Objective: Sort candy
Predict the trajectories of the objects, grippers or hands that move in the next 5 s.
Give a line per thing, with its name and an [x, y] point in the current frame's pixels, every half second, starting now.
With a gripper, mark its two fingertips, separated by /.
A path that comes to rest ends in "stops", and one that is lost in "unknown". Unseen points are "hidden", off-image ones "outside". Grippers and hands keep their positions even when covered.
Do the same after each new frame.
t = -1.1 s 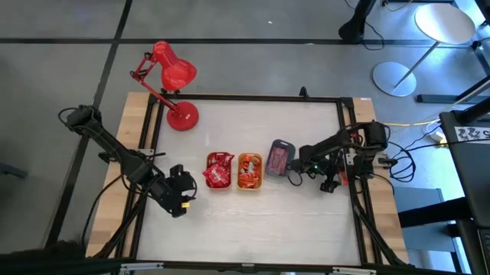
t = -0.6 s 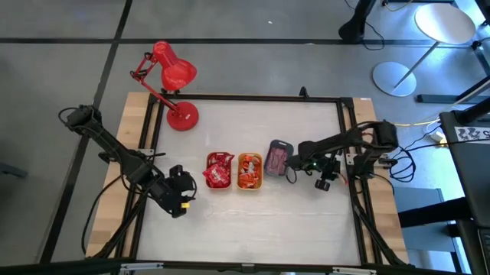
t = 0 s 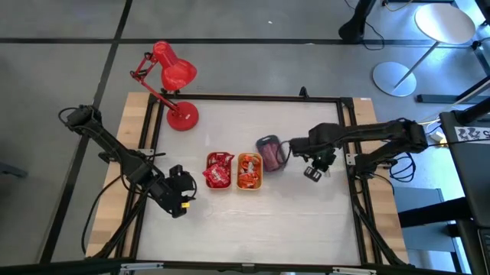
robot's left gripper: [194, 191]/[195, 199] [194, 190]/[195, 199] [195, 189]/[196, 198] [195, 190]/[196, 198] [196, 190]/[197, 198] [196, 190]/[197, 199] [196, 188]/[197, 197] [216, 183]/[213, 192] [213, 159]/[210, 168] [203, 151]/[201, 159] [192, 151]/[189, 159]
robot's right gripper: [325, 170]/[326, 168] [299, 170]/[300, 168] [258, 171]/[258, 168] [247, 169]/[248, 167] [247, 165]/[248, 163] [247, 166]/[250, 160] [254, 159]/[259, 148] [272, 176]/[273, 161] [292, 168]/[291, 153] [299, 160]/[299, 146] [310, 156]/[311, 143]

